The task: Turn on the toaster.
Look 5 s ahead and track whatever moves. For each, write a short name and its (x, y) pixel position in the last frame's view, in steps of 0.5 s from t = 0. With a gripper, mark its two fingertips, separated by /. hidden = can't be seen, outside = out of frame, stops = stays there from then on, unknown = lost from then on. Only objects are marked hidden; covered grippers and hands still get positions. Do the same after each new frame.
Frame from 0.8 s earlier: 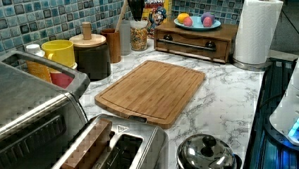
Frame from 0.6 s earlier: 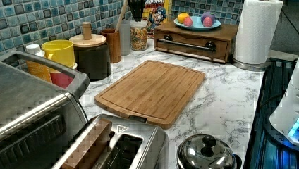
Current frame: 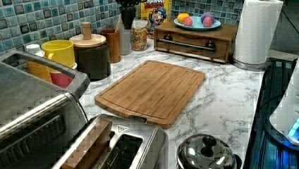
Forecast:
brown wooden block: (89, 148) (89, 148) (89, 148) (89, 148) (89, 148) (89, 148) (89, 148) (89, 152) (89, 156) (89, 159) (89, 160)
black robot gripper: (127, 29)/(129, 28) (131, 50)/(132, 48) (133, 67)/(135, 65) (137, 81)/(138, 79) (132, 86)/(134, 84) (131, 96)/(133, 93) (139, 120)/(140, 118) (139, 128)/(140, 125) (139, 135)/(140, 132) (139, 142)/(141, 139) (139, 144)/(141, 141)

